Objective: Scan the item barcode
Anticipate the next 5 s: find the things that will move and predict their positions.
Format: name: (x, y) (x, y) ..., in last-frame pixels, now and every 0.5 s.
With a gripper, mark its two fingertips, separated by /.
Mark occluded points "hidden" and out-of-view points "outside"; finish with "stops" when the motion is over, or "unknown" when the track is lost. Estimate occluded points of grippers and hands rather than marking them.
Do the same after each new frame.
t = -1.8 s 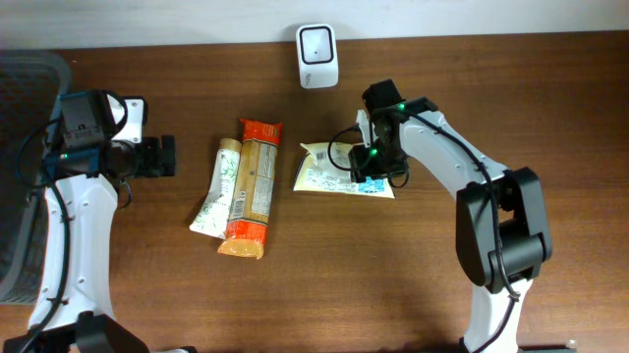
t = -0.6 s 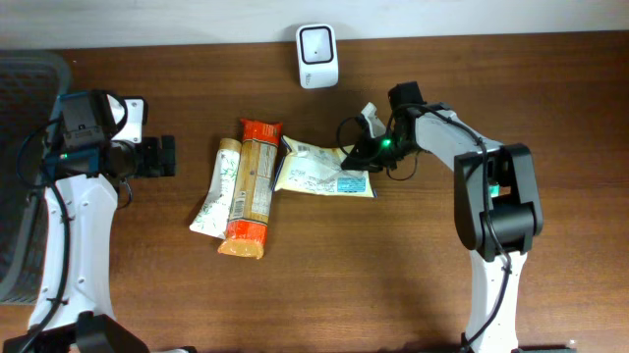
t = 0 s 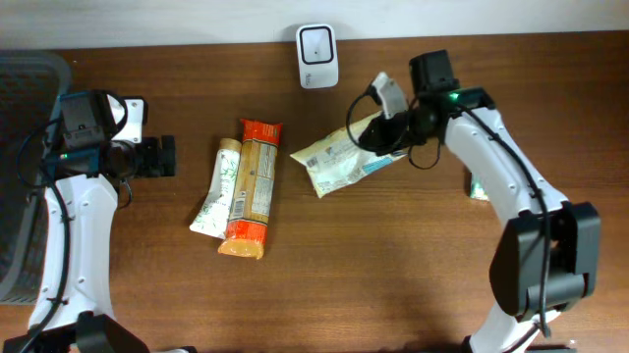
pale yellow snack bag: (348, 155) (335, 175) (345, 132) (374, 47) (366, 10) (340, 9) (352, 15) (416, 66) (509, 156) (512, 162) (512, 162)
right gripper: (360, 147)/(362, 139) (338, 172)/(341, 164) (350, 140)/(352, 132) (383, 59)/(385, 54) (367, 5)/(374, 6) (342, 7)/(350, 7) (356, 26)/(360, 22) (429, 84)/(428, 75) (539, 155)/(532, 138) (497, 159)/(472, 113) (292, 168)/(289, 134)

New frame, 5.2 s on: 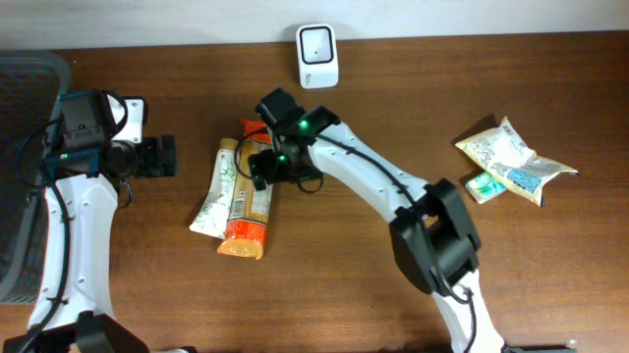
orange spaghetti packet: (252, 188) (252, 188) (320, 194) (335, 200) (329, 202) (327, 204) (332, 197) (336, 177) (335, 152) (344, 125) (395, 88)
right gripper: (258, 189)/(251, 157) (239, 195)/(234, 167) (313, 193)/(297, 188) (325, 199)/(304, 208) (322, 195)/(316, 185) (322, 192)/(326, 172) (331, 186)/(321, 184) (335, 166)/(321, 171) (328, 142)/(325, 140) (332, 116)/(336, 109) (381, 86)/(381, 78)

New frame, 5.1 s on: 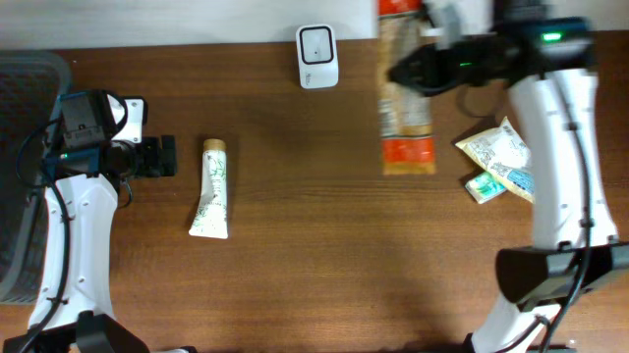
orange spaghetti packet: (405, 80) (293, 42) (288, 31) (320, 45) (388, 69) (436, 157) (442, 183) stops
white tube with gold cap: (211, 190) (211, 190) (211, 190) (211, 190) (211, 190) (211, 190) (211, 190) (218, 189) (267, 200) (284, 201) (281, 190)
right gripper: (391, 79)/(390, 72) (279, 30)/(295, 26) (283, 24)/(303, 24) (315, 42)/(329, 36) (379, 78)/(379, 58) (426, 147)/(440, 137) (307, 141)/(308, 125) (233, 183)/(232, 161) (267, 190)/(258, 166) (243, 208)/(229, 188) (256, 185)/(250, 171)

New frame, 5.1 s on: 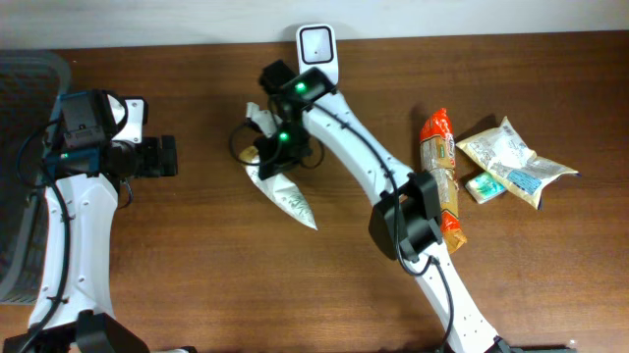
white tube with gold cap: (280, 188) (291, 194) (301, 198) (301, 198) (299, 198) (306, 170) (315, 160) (323, 152) (334, 122) (331, 58) (339, 47)
right gripper: (262, 177)/(258, 165) (286, 175)/(283, 155) (306, 177)/(303, 151) (300, 206)/(300, 178) (302, 215)/(302, 195) (308, 189)/(312, 179) (318, 184)/(323, 175) (328, 180)/(333, 173) (338, 150)/(342, 142) (331, 60)/(342, 57) (336, 47)/(348, 46)

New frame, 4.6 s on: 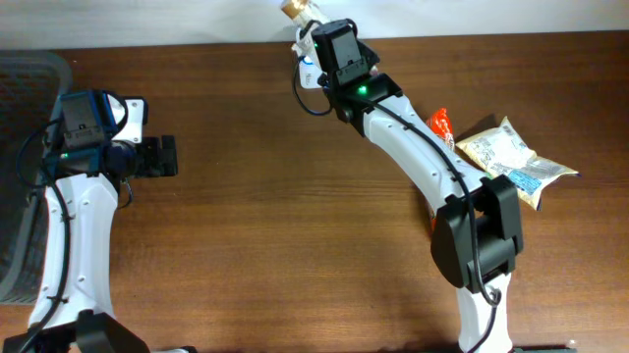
white tube with gold cap: (330, 40) (342, 50) (322, 50) (343, 88) (364, 125) (390, 160) (416, 193) (422, 192) stops
right gripper: (329, 35)/(342, 33) (339, 51)/(351, 51) (319, 54)/(331, 53) (343, 99)/(348, 93) (366, 145)/(365, 133) (388, 179)/(393, 170) (400, 190)/(408, 170) (399, 174)/(396, 132) (408, 193)/(430, 163) (417, 213)/(464, 194) (421, 221)/(478, 206)

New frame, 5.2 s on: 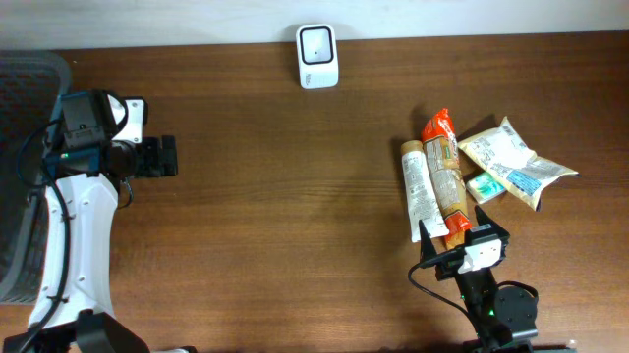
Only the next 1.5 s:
left gripper: (174, 138)/(176, 174) (135, 183)/(201, 184) (142, 201)/(206, 201) (149, 218)/(211, 218)

